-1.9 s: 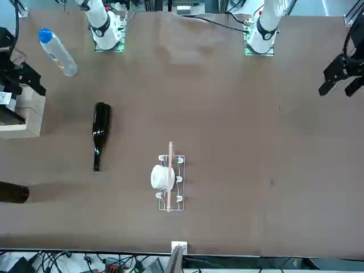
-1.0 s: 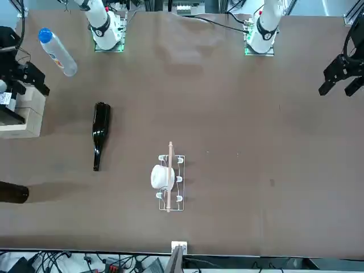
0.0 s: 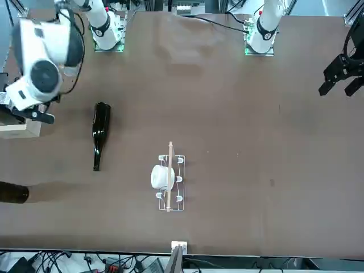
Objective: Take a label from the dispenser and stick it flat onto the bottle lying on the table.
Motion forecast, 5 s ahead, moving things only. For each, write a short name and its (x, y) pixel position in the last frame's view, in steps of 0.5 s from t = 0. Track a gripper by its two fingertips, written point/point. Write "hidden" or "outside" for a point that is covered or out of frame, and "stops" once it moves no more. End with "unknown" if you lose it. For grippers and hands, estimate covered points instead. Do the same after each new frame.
left gripper: (43, 104)/(27, 98) (26, 101)/(17, 89) (17, 100)/(10, 90) (13, 100)/(7, 91) (9, 100)/(5, 93) (6, 100)/(3, 94) (3, 99)/(2, 96) stops

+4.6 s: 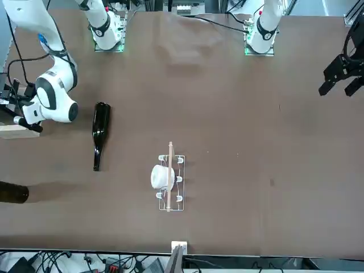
left gripper: (3, 99)/(2, 97) (2, 98)/(2, 97) (2, 98)/(1, 96) (2, 96)/(1, 94) (3, 94)/(2, 93) (5, 94)/(4, 92) (17, 97)/(16, 95) (39, 102)/(38, 101) (61, 108)/(59, 107) (72, 111)/(70, 110) (83, 114)/(81, 113)

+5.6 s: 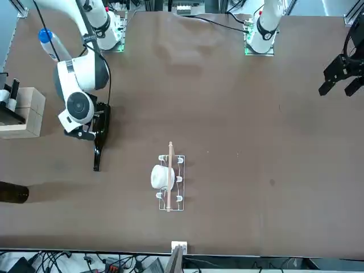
left gripper: (95, 116)/(93, 116) (97, 117)/(95, 117) (98, 118)/(97, 118) (99, 118)/(97, 118) (100, 118)/(98, 118) stops

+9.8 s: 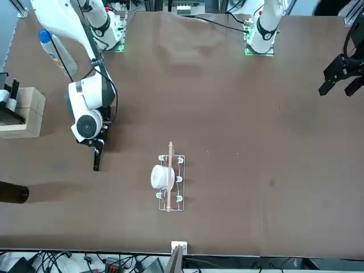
left gripper: (102, 121)/(100, 121) (102, 121)/(100, 121) (102, 122)/(100, 122) (102, 122)/(100, 122) (99, 125)/(97, 124) (92, 125)/(90, 124) (77, 119)/(75, 119) (57, 107)/(53, 106) (47, 96)/(39, 94) (49, 87)/(33, 85) (50, 79)/(27, 77)

